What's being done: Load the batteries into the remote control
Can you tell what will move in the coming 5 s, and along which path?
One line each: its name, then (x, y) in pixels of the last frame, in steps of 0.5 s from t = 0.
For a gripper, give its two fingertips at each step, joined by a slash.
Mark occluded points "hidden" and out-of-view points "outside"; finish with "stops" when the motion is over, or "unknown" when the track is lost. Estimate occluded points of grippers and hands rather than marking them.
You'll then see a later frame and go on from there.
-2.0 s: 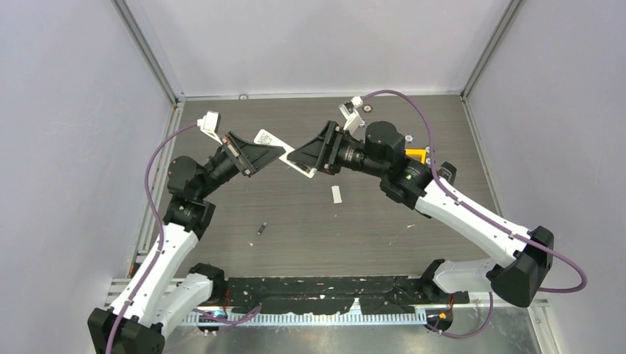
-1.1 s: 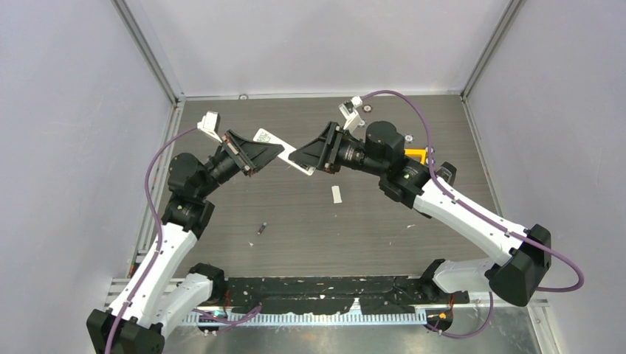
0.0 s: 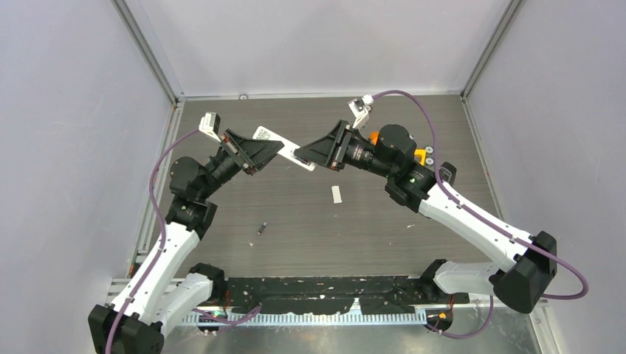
white remote control: (285, 149) (285, 149) (277, 145) (246, 142) (226, 150) (209, 157) (204, 154) (206, 154) (206, 155) (245, 168) (276, 176)
small black battery: (262, 229) (262, 229) (262, 229) (262, 229) (262, 229) (262, 229) hidden hidden hidden hidden (304, 178)
small black battery: (301, 159) (301, 159) (293, 155) (262, 152) (241, 160) (222, 168) (216, 165) (219, 166) (219, 166) (257, 178) (287, 186)
robot's left gripper: (282, 143)/(281, 141) (282, 143)/(281, 140) (275, 141)/(275, 139) (241, 138)/(244, 135) (217, 154)/(221, 151) (203, 155)/(208, 151) (198, 152)/(204, 149) (202, 152)/(207, 149) (202, 152)/(207, 149) (234, 162)/(238, 159) (276, 168)/(278, 166)
robot's right gripper: (296, 152)/(299, 154) (297, 152)/(299, 153) (298, 147)/(308, 152) (298, 156)/(314, 155) (270, 231)/(277, 215) (263, 230)/(265, 212) (263, 231)/(262, 215) (259, 227)/(259, 223) (260, 225)/(260, 222) (287, 203)/(288, 200) (311, 176)/(313, 174)

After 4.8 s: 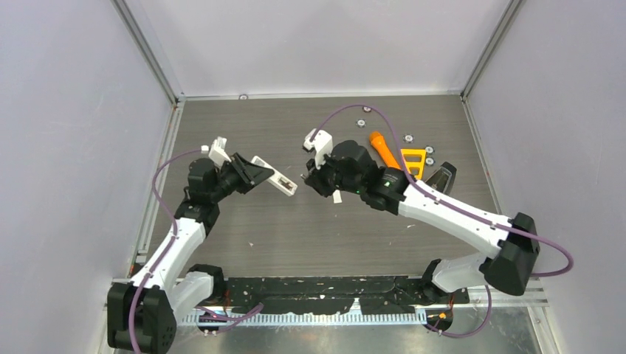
white remote control: (274, 176) (280, 176) (286, 176) (289, 176) (289, 177) (289, 177) (289, 176) (285, 168) (277, 159) stops
small black battery: (304, 178) (304, 179) (303, 180) (302, 181) (301, 182) hidden hidden (300, 172) (293, 159) stops
small black battery: (285, 186) (291, 185) (298, 185) (301, 185) (300, 185) (299, 185) hidden (299, 175) (292, 162) stops
robot's left gripper: (269, 172)/(272, 170) (283, 169)/(284, 166) (287, 170)/(287, 168) (287, 173)/(287, 170) (286, 173)/(287, 170) (287, 173)/(287, 170) (287, 174)/(287, 171) (283, 165)/(282, 161) (273, 153)/(270, 149) stops
robot's right gripper: (307, 180)/(309, 178) (320, 180)/(322, 178) (312, 183)/(315, 181) (309, 182)/(311, 179) (307, 185)/(309, 183) (307, 185)/(309, 182) (301, 188)/(313, 174) (313, 164)/(337, 155) (298, 156)/(319, 153) (296, 157)/(310, 157) (294, 156)/(308, 157)

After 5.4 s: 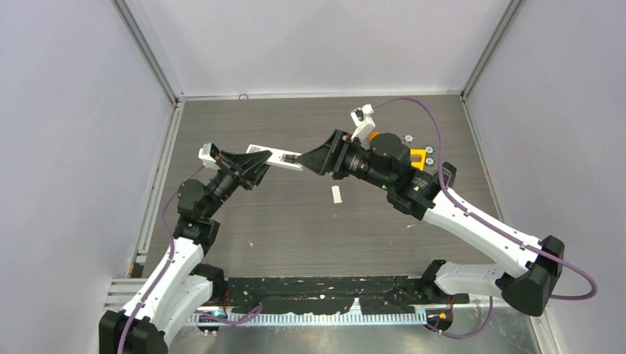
white remote control: (275, 157) (276, 159) (276, 160) (277, 160) (277, 157) (280, 156) (283, 154) (284, 154) (284, 155) (277, 160) (272, 170)
small black battery: (291, 157) (291, 159) (292, 160) (292, 160) (293, 158) (296, 158) (299, 159) (300, 160) (300, 161) (292, 166) (286, 177)
small black battery: (290, 160) (290, 162) (291, 163) (291, 163) (292, 160) (295, 161) (298, 162) (298, 163) (298, 164) (290, 169) (284, 180)
robot's left gripper: (272, 155)/(269, 151) (272, 156)/(269, 152) (274, 158)/(272, 154) (274, 157)/(272, 153) (274, 152)/(272, 148) (277, 145)/(276, 143) (281, 148)/(281, 146) (282, 149)/(282, 147) (282, 149)/(282, 147) (270, 155)/(271, 153) (268, 167)/(269, 165)
robot's right gripper: (299, 157)/(311, 159) (303, 156)/(312, 158) (301, 157)/(308, 159) (299, 158)/(305, 159) (301, 155)/(306, 156) (297, 151)/(314, 153) (298, 152)/(311, 152) (298, 155)/(303, 155) (297, 156)/(309, 157) (327, 156)/(345, 158) (332, 203)/(348, 198)

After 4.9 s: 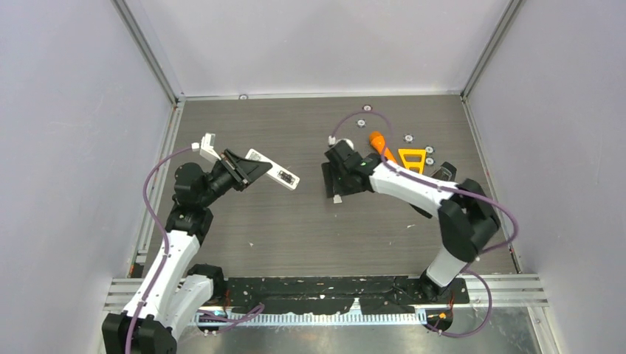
white remote control: (272, 169) (272, 173) (272, 173) (272, 174) (272, 175) (273, 176) (282, 181) (291, 187) stops
small black battery: (287, 176) (286, 180) (286, 180) (286, 181) (286, 182) (286, 185) (292, 192) (299, 199) hidden hidden hidden
small black battery: (285, 179) (284, 183) (284, 183) (284, 184) (284, 184) (284, 187) (289, 193) (296, 199) hidden hidden hidden
white battery cover: (336, 195) (336, 195) (336, 195) (338, 195) (339, 195) hidden (319, 185) (308, 198) (302, 199) hidden hidden
robot's left gripper: (268, 165)/(270, 163) (267, 169)/(269, 167) (267, 169)/(269, 167) (267, 169)/(269, 166) (267, 169)/(269, 166) (269, 171)/(271, 170) (282, 176)/(284, 176) (292, 182)/(294, 182) stops
robot's right gripper: (330, 194)/(349, 190) (331, 200)/(345, 195) (334, 203)/(345, 199) (335, 202)/(344, 200) (336, 202)/(344, 200) (334, 193)/(341, 190) (323, 202)/(328, 196) (319, 209)/(323, 200) (315, 210)/(320, 202) (311, 210)/(316, 202) (310, 209)/(315, 202)

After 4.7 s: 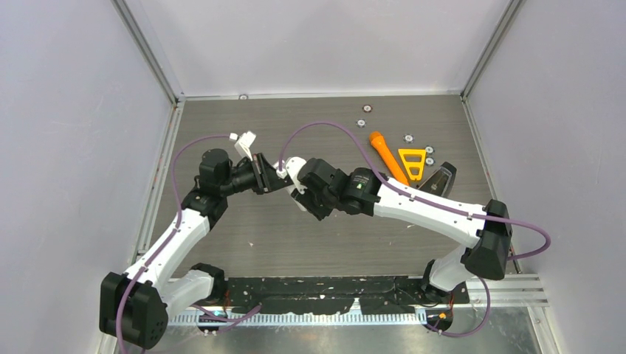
white remote control: (291, 186) (291, 186) (291, 187) (291, 186) (291, 184) (289, 179) (285, 169) (281, 158) (279, 154) stops
white battery cover: hidden hidden hidden hidden hidden (299, 191) (298, 181) (296, 169) (295, 164) stops
robot's left gripper: (291, 180)/(294, 180) (291, 180)/(294, 180) (292, 182)/(294, 181) (292, 181)/(294, 181) (290, 180)/(292, 178) (288, 175)/(290, 173) (284, 167)/(285, 165) (278, 154)/(278, 151) (276, 150)/(275, 147) stops
robot's right gripper: (311, 209)/(316, 202) (309, 209)/(314, 202) (309, 211)/(315, 203) (307, 212)/(316, 200) (304, 208)/(316, 194) (298, 198)/(319, 181) (301, 171)/(326, 165) (290, 166)/(310, 169) (291, 160)/(305, 169) (291, 154)/(299, 162) (292, 155)/(296, 160)

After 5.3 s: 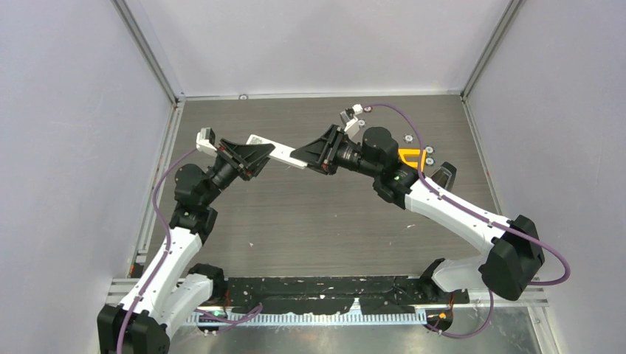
white remote control: (277, 152) (275, 149) (273, 143) (272, 141) (272, 141) (277, 149) (282, 157) (288, 167) (291, 176) stops
white battery cover: (294, 159) (292, 156) (291, 150) (290, 148) (290, 148) (295, 158) (299, 167) (302, 179) (303, 193) stops
robot's left gripper: (273, 147)/(272, 144) (272, 146)/(271, 142) (272, 141)/(271, 138) (271, 139)/(270, 136) (270, 138)/(270, 135) (277, 144)/(277, 141) (280, 153)/(281, 151) (287, 158)/(288, 158) (291, 169)/(291, 171) stops
robot's right gripper: (293, 154)/(295, 158) (289, 152)/(292, 155) (287, 146)/(290, 150) (286, 144)/(289, 148) (283, 142)/(288, 147) (278, 144)/(286, 152) (288, 151)/(301, 161) (314, 158)/(325, 153) (307, 195)/(311, 177) (300, 190)/(303, 180) (298, 188)/(299, 185)

